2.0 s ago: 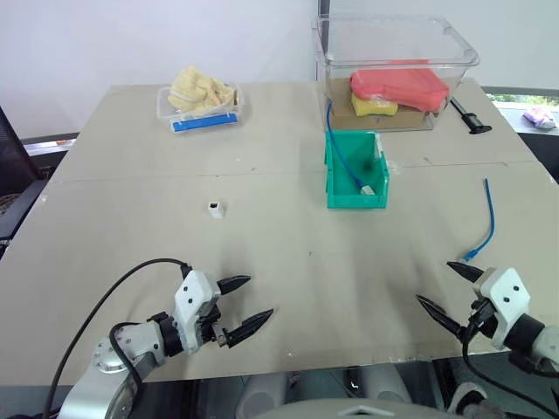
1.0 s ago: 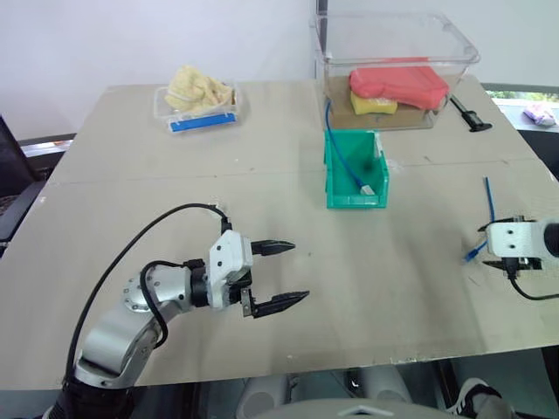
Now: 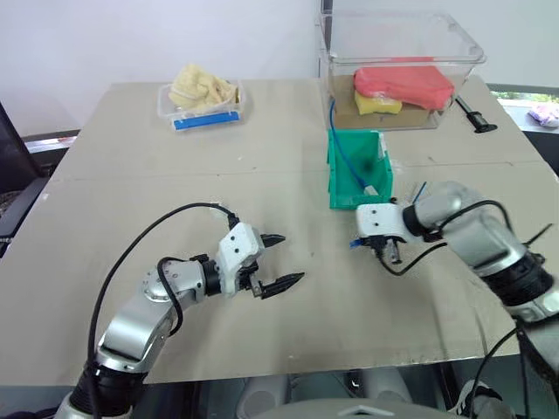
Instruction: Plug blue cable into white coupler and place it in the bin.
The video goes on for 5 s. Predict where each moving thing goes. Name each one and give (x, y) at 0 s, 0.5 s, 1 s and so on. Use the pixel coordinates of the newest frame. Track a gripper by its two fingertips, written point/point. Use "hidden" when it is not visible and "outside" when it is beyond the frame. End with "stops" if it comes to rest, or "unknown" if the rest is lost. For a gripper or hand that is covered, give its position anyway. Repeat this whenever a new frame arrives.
blue network cable: (398, 223) (391, 227) (390, 230) (390, 233) (415, 186) (421, 180) (422, 179) (418, 182) (413, 185) (418, 187) (425, 183)
white coupler: (216, 209) (216, 209) (216, 209) (216, 209) (216, 209) (216, 209) (216, 209) (216, 209) (216, 209) (217, 209) (237, 213)
left gripper: (286, 238)/(305, 273) (302, 239)/(316, 265) (324, 241)/(332, 256) (346, 244)/(348, 248) (358, 203)/(359, 210) (355, 196)/(357, 204) (338, 195)/(342, 206) (259, 187)/(276, 210) (209, 195)/(225, 218) (218, 201)/(228, 220) (242, 211)/(246, 219)
right gripper: (361, 239)/(360, 244) (378, 242)/(367, 254) (407, 244)/(385, 265) (436, 246)/(402, 277) (382, 225)/(362, 232) (363, 192)/(363, 201) (360, 194)/(359, 200) (361, 195)/(360, 201) (359, 199)/(358, 204) (361, 203)/(360, 208) (366, 204)/(365, 209)

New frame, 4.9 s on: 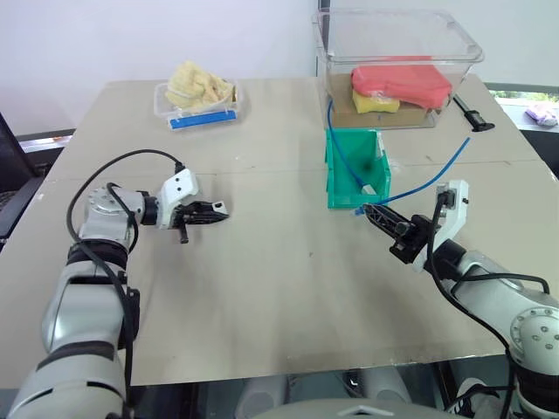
blue network cable: (423, 187) (432, 166) (356, 152) (339, 155) (321, 159) (311, 163) (305, 167) (303, 171) (303, 172) (305, 156) (306, 86)
white coupler: (219, 209) (309, 227) (326, 233) (326, 233) (327, 233) (327, 234) (324, 235) (325, 237) (327, 237) (335, 221) (361, 149)
left gripper: (224, 208)/(229, 216) (314, 226)/(317, 235) (328, 234)/(331, 242) (329, 234)/(331, 242) (329, 234)/(332, 242) (330, 234)/(332, 242) (328, 235)/(330, 242) (327, 236)/(330, 244) (329, 237)/(332, 244) (338, 221)/(341, 228) (366, 153)/(369, 158)
right gripper: (364, 204)/(363, 209) (373, 201)/(369, 206) (341, 214)/(337, 221) (335, 216)/(332, 223) (330, 218)/(328, 225) (329, 220)/(328, 226) (325, 222)/(324, 228) (325, 224)/(325, 230) (328, 224)/(326, 235) (352, 199)/(336, 238) (406, 215)/(365, 242)

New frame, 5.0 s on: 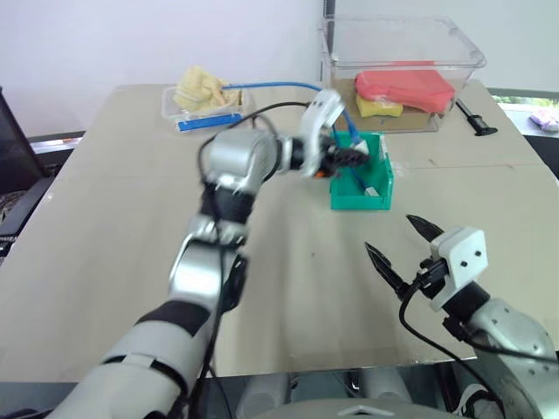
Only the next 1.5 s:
blue network cable: (306, 86) (330, 142) (323, 134) (323, 134)
white coupler: (361, 149) (363, 172) stops
left gripper: (366, 153)/(369, 158) (370, 143)/(384, 155) (301, 150)/(326, 169) (254, 216)/(273, 244)
right gripper: (406, 215)/(365, 242) (423, 213)/(376, 236) (439, 206)/(393, 229) (480, 223)/(442, 253)

